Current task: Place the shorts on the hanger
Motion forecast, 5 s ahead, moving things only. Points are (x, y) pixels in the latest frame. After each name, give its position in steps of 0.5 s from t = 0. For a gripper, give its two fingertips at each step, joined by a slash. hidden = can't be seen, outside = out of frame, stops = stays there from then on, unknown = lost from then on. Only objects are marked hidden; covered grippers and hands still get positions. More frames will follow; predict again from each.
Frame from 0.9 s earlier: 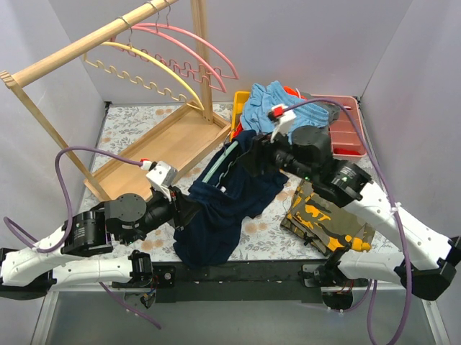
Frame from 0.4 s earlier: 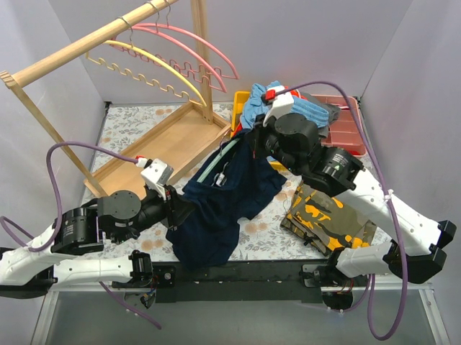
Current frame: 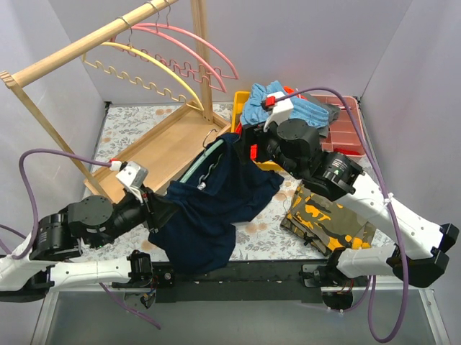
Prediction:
navy blue shorts: (214, 201) (184, 189) (166, 188) (148, 182) (130, 173) (113, 156) (107, 154) (119, 146) (119, 138) (116, 141) (111, 150)
mint green hanger: (202, 165) (173, 153) (153, 150) (129, 137) (102, 123) (71, 102) (76, 92) (89, 82) (91, 77) (81, 85) (68, 97)
robot's left gripper: (178, 200)/(182, 202) (143, 194)/(145, 197) (125, 193)/(127, 197) (112, 188)/(115, 190) (100, 163)/(105, 163) (93, 140)/(99, 138) (88, 133)/(94, 130) (111, 116)/(117, 114) (110, 104)/(115, 101) (99, 115)/(104, 111) (94, 129)/(99, 126)
robot's right gripper: (236, 142)/(259, 134) (259, 140)/(277, 142) (212, 160)/(226, 158) (177, 184)/(189, 179) (150, 175)/(163, 172) (146, 179)/(159, 176) (151, 185)/(164, 182) (156, 188)/(169, 184) (163, 195)/(176, 191) (166, 201)/(179, 197) (167, 203)/(179, 198)

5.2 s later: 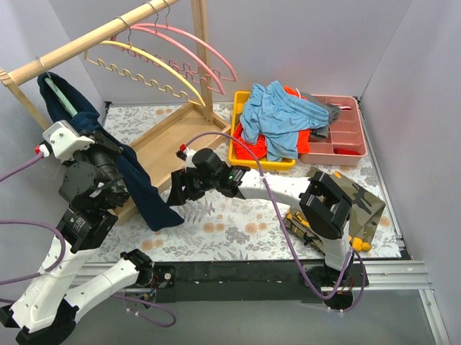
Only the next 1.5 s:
robot's left gripper: (92, 131)/(97, 128) (73, 133)/(105, 111) (128, 103)/(164, 97) (205, 165)/(233, 169)
robot's right gripper: (167, 204)/(180, 199) (169, 202)/(182, 196) (195, 197)/(211, 190) (254, 189)/(273, 189)

